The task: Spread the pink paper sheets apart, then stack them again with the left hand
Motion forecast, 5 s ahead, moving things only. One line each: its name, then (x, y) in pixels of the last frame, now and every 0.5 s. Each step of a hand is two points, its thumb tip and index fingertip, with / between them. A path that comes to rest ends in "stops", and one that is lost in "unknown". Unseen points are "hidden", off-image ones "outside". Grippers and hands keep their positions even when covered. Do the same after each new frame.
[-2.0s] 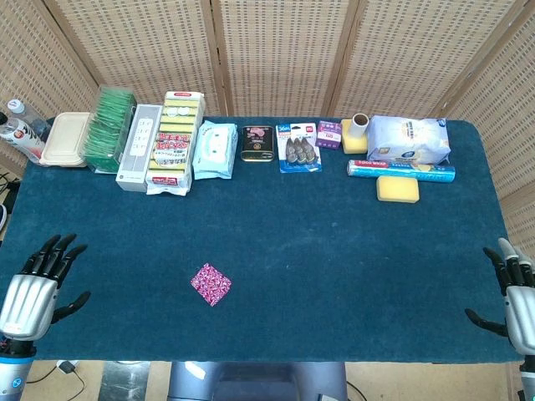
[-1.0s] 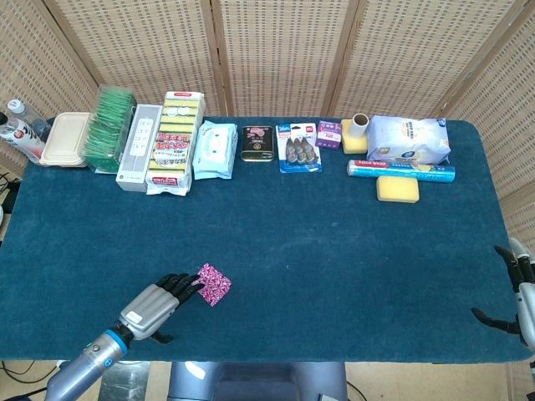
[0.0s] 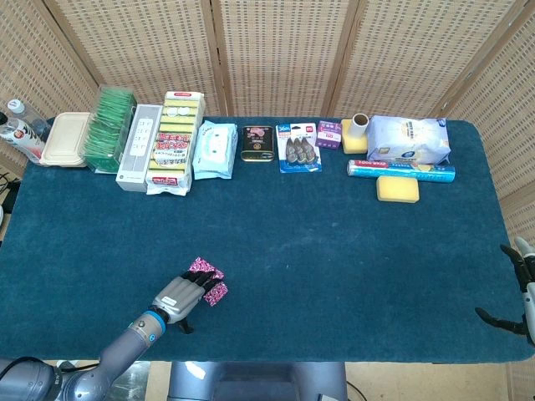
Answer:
pink patterned paper sheet: (206, 272) (185, 267) (185, 267) (185, 267) (177, 265) (157, 262) stops
pink patterned paper sheet: (209, 284) (209, 284) (209, 284) (209, 284) (209, 284) (209, 284) (209, 284) (209, 281) (209, 277) (209, 277) (207, 272)
left robot hand: (192, 331)/(222, 281) (175, 323)/(199, 271) (155, 320)/(176, 267) (171, 323)/(195, 270) (171, 323)/(194, 270) (158, 321)/(178, 268) (176, 334)/(203, 282) (189, 335)/(218, 284) (191, 324)/(216, 271) (195, 328)/(224, 275) (199, 332)/(228, 281)

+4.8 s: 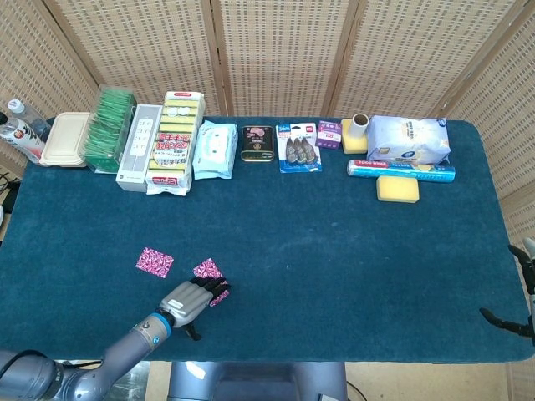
pink patterned paper sheet: (209, 277) (205, 266) (195, 257) stops
left robot hand: (200, 338)/(230, 287) (198, 324)/(225, 272) (188, 307)/(210, 255) (193, 304)/(220, 257) (197, 302)/(224, 263) (198, 299)/(220, 268) (199, 298)/(219, 270) (198, 297)/(219, 270) (197, 296)/(222, 267) stops

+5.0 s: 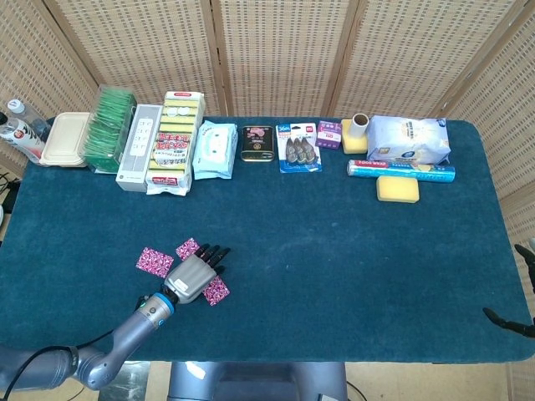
pink patterned paper sheet: (212, 287) (211, 288) (212, 283) (197, 267) (173, 265) (154, 263) stops
left robot hand: (200, 295)/(223, 269) (200, 296)/(221, 271) (198, 292)/(219, 265) (184, 277)/(203, 250) (159, 276)/(175, 247) (140, 276)/(153, 245) (143, 277)/(155, 246) (144, 277)/(155, 246) (145, 277)/(156, 244) (155, 274)/(169, 238) (170, 272)/(189, 235)

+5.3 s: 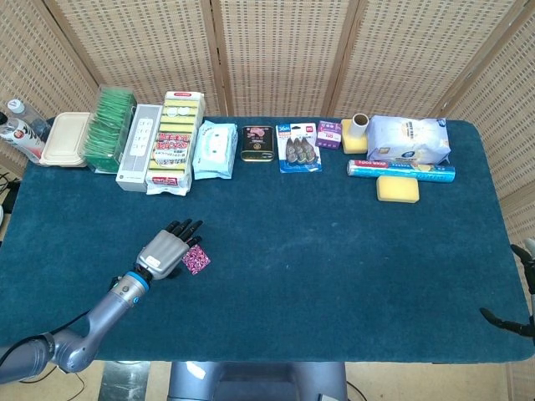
pink patterned paper sheet: (193, 256) (193, 256) (192, 256) (185, 259) (164, 260) (156, 262) stops
left robot hand: (179, 272)/(201, 239) (179, 271)/(200, 238) (181, 270)/(201, 240) (174, 270)/(192, 243) (154, 273)/(168, 242) (143, 275)/(155, 244) (143, 276)/(153, 245) (146, 276)/(154, 245) (145, 276)/(153, 245) (145, 275)/(153, 243) (145, 274)/(154, 235)

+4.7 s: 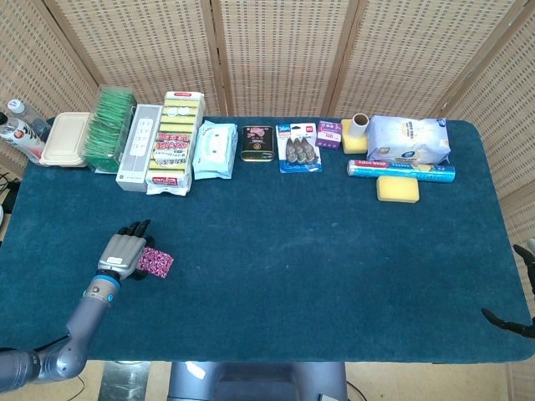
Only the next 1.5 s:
left robot hand: (145, 275)/(153, 242) (145, 273)/(155, 230) (129, 272)/(135, 219) (98, 288)/(95, 229)

